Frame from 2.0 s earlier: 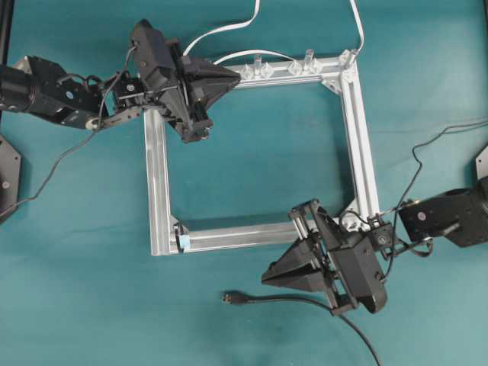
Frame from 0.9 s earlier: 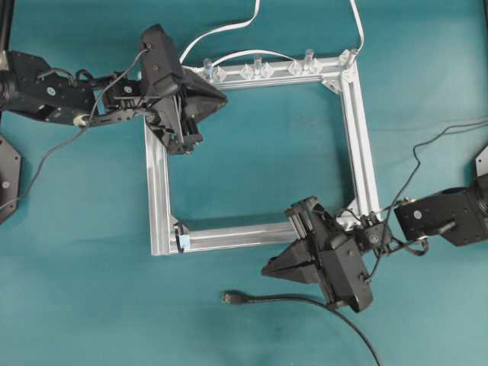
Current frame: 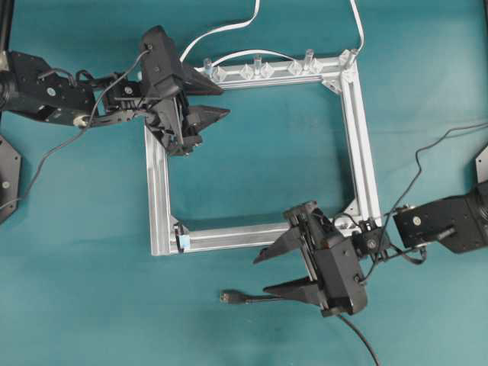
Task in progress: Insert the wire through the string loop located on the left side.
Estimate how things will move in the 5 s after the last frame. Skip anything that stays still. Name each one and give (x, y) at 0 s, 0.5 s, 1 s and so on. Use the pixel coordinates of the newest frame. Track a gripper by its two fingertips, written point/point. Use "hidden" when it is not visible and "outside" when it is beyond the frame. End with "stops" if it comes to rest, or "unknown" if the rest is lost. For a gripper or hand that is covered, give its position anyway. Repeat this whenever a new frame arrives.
black USB cable: (307, 302) (307, 302) (307, 302) (307, 302) (307, 302) (307, 303) (307, 310) (308, 309) (314, 307) (321, 296) (329, 278)
robot's left gripper: (221, 87)/(230, 115) (221, 89)/(230, 118) (219, 91)/(228, 119) (218, 92)/(227, 120) (216, 97)/(224, 125) (215, 97)/(223, 125) (208, 97)/(217, 125) (209, 99)/(217, 128) (212, 109)/(219, 138) (213, 113)/(219, 142) (213, 117)/(219, 147)
robot's right gripper: (269, 298)/(257, 262) (263, 304)/(254, 267) (249, 314)/(242, 278) (252, 316)/(246, 281) (248, 318)/(242, 283) (255, 322)/(249, 294) (264, 317)/(262, 310) (266, 318)/(265, 311) (268, 318)/(267, 311) (260, 302)/(258, 294) (257, 278)/(256, 270)

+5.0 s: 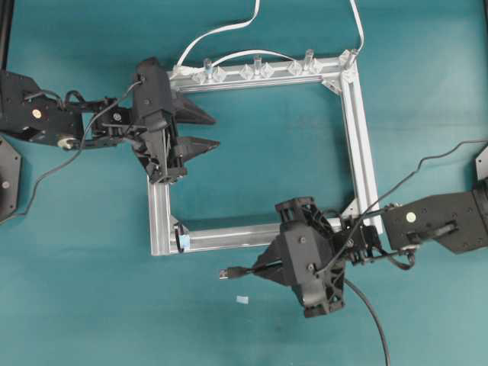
black USB cable: (329, 278) (329, 277) (337, 261) (342, 253) (341, 248) (339, 246) (333, 247) (319, 250) (310, 250) (306, 251) (302, 251)
robot's left gripper: (213, 118)/(219, 147) (213, 119)/(219, 148) (198, 116)/(203, 147) (164, 150)/(165, 182) (140, 180)/(135, 212) (138, 186)/(133, 219) (141, 187)/(134, 236) (163, 196)/(156, 247) (161, 203)/(160, 251) (160, 210)/(157, 258) (163, 211)/(161, 259)
robot's right gripper: (257, 278)/(256, 270) (258, 277)/(256, 269) (256, 252)/(255, 244) (258, 243)/(257, 235) (257, 234)/(256, 226) (257, 233)/(256, 226) (248, 235)/(247, 227) (231, 238)/(231, 230) (220, 240)/(220, 233) (219, 241)/(218, 233) (212, 241)/(212, 233)

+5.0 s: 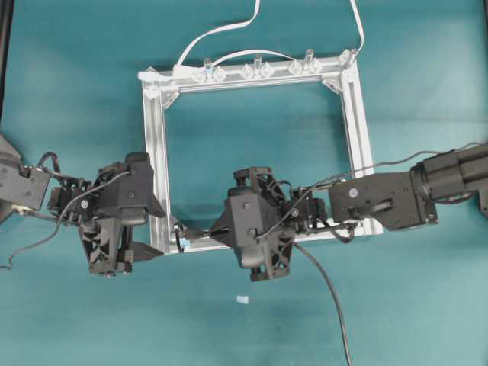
black USB cable: (302, 251) (294, 252) (286, 253) (282, 254) (282, 254) (282, 254) (282, 254) (282, 254) (278, 253) (272, 254) (268, 264)
robot's left gripper: (163, 211)/(161, 259) (163, 211)/(161, 259) (163, 211)/(161, 259) (168, 213)/(166, 261) (173, 214)/(172, 263) (171, 230)/(171, 245) (171, 230)/(171, 245) (171, 230)/(171, 245) (170, 230)/(170, 245) (155, 226)/(154, 242) (130, 230)/(128, 246)
robot's right gripper: (212, 241)/(211, 233) (196, 244)/(196, 237) (189, 246)/(189, 238) (189, 244)/(188, 237) (189, 244)/(188, 236) (189, 244)/(188, 236) (189, 244)/(188, 236) (190, 261)/(187, 219) (191, 265)/(187, 218) (193, 266)/(189, 220) (194, 267)/(190, 221)

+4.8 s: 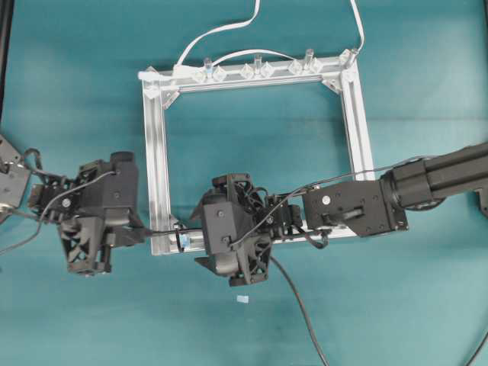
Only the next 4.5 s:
black USB cable: (270, 259) (265, 273) (256, 286) (256, 286) stops
robot's left gripper: (142, 226)/(141, 242) (115, 230)/(114, 246) (90, 238)/(89, 253) (91, 239)/(89, 255) (86, 226)/(83, 265) (90, 226)/(84, 266) (103, 197)/(98, 238) (95, 169)/(91, 212) (86, 164)/(81, 206) unknown
robot's right gripper: (194, 268)/(190, 221) (195, 268)/(191, 221) (195, 269)/(191, 223) (195, 269)/(191, 223) (195, 270)/(191, 223) (194, 269)/(190, 222) (194, 256)/(189, 207) (194, 232)/(191, 181) (220, 223)/(217, 171) unknown

